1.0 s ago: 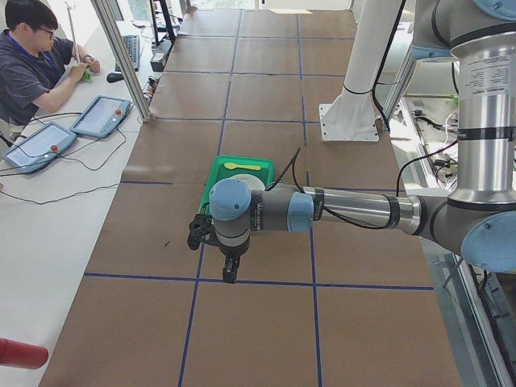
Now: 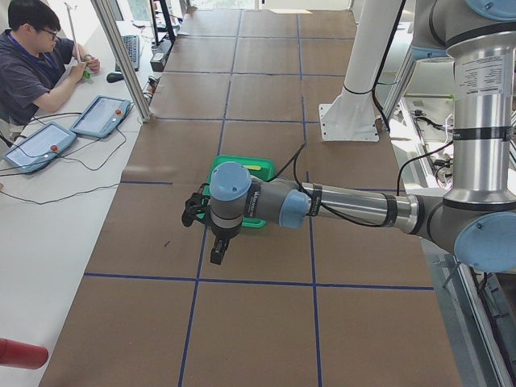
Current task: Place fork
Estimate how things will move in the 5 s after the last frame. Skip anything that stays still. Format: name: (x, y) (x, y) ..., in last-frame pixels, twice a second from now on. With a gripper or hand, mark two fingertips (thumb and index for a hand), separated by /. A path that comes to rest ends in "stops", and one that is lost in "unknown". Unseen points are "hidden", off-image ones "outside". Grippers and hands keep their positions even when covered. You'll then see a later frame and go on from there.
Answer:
pale plastic fork: hidden hidden (243, 202) (243, 202) (243, 202) (241, 201) (235, 199) (230, 197) (228, 202) (229, 210) (231, 215)
robot gripper: (215, 264)/(217, 260) (223, 238)/(224, 234) (230, 215)/(232, 210) (234, 212)/(235, 208) (238, 210)/(239, 205) (239, 207)/(239, 203) (234, 205)/(235, 201) (230, 202)/(231, 199) (229, 207)/(229, 204) (230, 216)/(230, 213) (231, 221)/(231, 217)
human hand on the left: (83, 64)/(87, 64) (83, 64)/(87, 64) (83, 64)/(86, 64) (80, 62)/(84, 62) (77, 61)/(81, 61) (76, 60)/(80, 60) (76, 60)/(80, 60) (76, 60)/(80, 60) (76, 60)/(81, 60) stops

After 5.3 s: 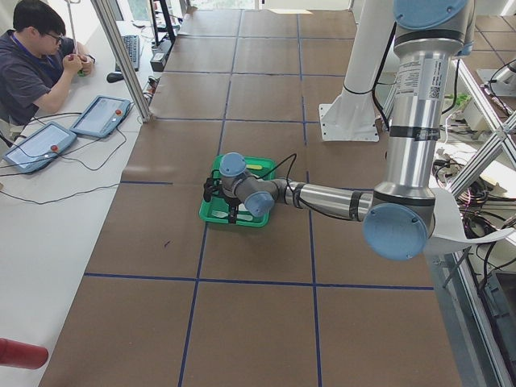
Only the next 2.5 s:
robot gripper: (231, 223)/(232, 218) (221, 240)/(222, 235) (211, 257)/(212, 252) (229, 279)/(230, 274) (234, 287)/(235, 282) (233, 289)/(234, 284)

